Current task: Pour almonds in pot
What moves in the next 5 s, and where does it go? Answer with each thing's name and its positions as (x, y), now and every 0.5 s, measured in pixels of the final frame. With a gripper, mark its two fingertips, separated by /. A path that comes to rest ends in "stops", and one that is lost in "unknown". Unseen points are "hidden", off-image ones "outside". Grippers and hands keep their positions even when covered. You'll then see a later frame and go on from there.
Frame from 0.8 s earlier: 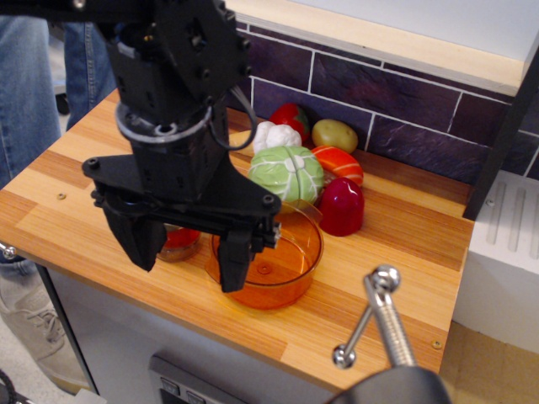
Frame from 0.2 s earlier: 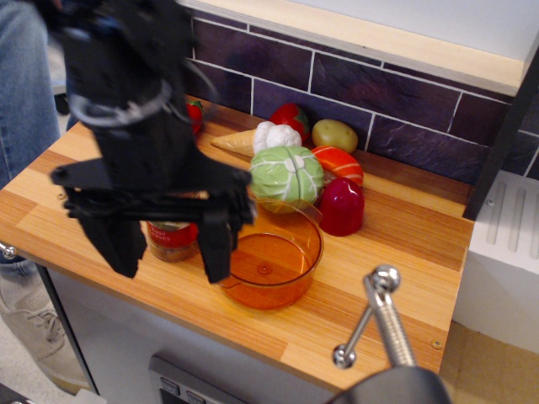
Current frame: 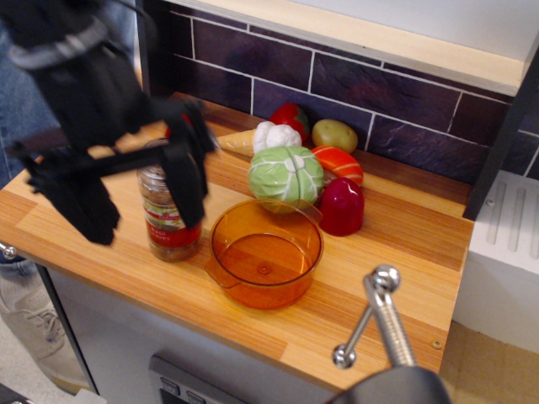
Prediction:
clear almond jar with red label: (171, 200) (171, 200) (171, 200) (173, 200) (181, 205) (190, 204) (193, 157) (234, 153) (252, 154) (256, 156) (260, 164)
brown almonds: (171, 203) (171, 203) (171, 203) (173, 202) (181, 208) (190, 207) (193, 158) (234, 154) (254, 157) (260, 161) (266, 179)
black robot gripper: (104, 243)/(194, 226) (73, 205)/(143, 170) (68, 186)/(122, 143) (110, 202)/(160, 161) (148, 224)/(200, 181) (159, 226)/(210, 183) (163, 178)/(208, 139) (205, 173)/(245, 134) (222, 166)/(258, 129) (227, 163)/(261, 127) (233, 167)/(267, 133)

